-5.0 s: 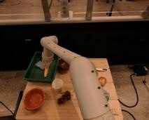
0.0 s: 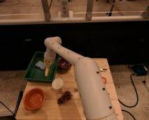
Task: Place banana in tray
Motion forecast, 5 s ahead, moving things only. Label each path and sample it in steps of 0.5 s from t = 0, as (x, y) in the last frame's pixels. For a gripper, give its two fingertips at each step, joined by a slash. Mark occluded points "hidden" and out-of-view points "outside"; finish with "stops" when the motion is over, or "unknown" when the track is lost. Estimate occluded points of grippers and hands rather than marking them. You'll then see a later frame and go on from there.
robot's right gripper: (47, 68)/(46, 67) (47, 68)/(46, 67) (48, 68)/(46, 67) (49, 69)/(45, 66) (52, 71)/(41, 64) stops

